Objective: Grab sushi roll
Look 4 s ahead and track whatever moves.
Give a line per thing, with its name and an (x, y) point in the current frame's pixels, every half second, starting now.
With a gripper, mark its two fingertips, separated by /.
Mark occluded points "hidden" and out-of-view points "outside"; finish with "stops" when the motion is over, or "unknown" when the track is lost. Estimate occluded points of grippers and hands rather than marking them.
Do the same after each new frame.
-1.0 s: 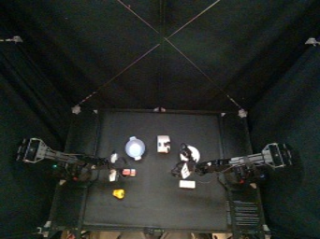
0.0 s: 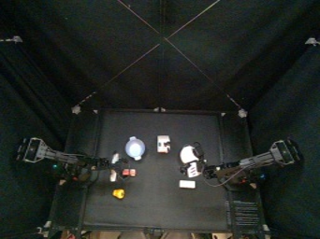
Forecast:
robot's right gripper: (178, 170)/(185, 165) (183, 169)/(192, 166) (187, 171)/(197, 168) (185, 177)/(193, 169) (185, 187)/(190, 177) stops

